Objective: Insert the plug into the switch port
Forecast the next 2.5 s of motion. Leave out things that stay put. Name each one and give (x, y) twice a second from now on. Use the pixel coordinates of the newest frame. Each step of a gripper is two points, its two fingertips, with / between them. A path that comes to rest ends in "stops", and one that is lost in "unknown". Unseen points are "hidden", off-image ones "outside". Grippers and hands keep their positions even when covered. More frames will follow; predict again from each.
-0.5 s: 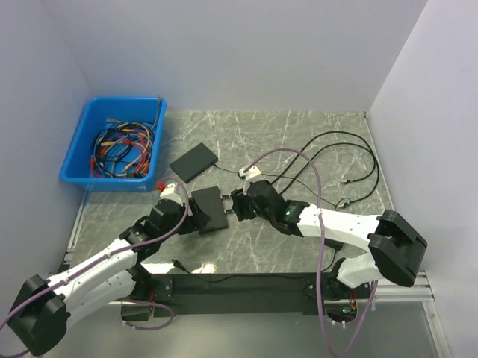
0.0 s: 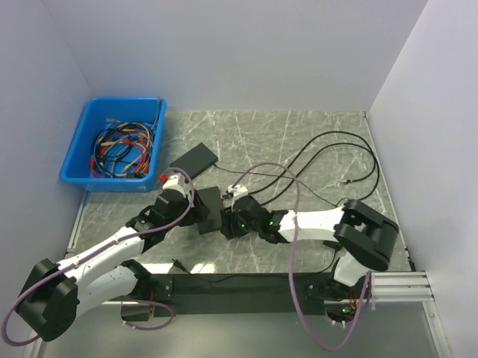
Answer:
robot's right gripper: (221, 231)/(232, 225) (207, 227)/(218, 223) (222, 226)/(234, 220) (236, 229)/(248, 224) stops

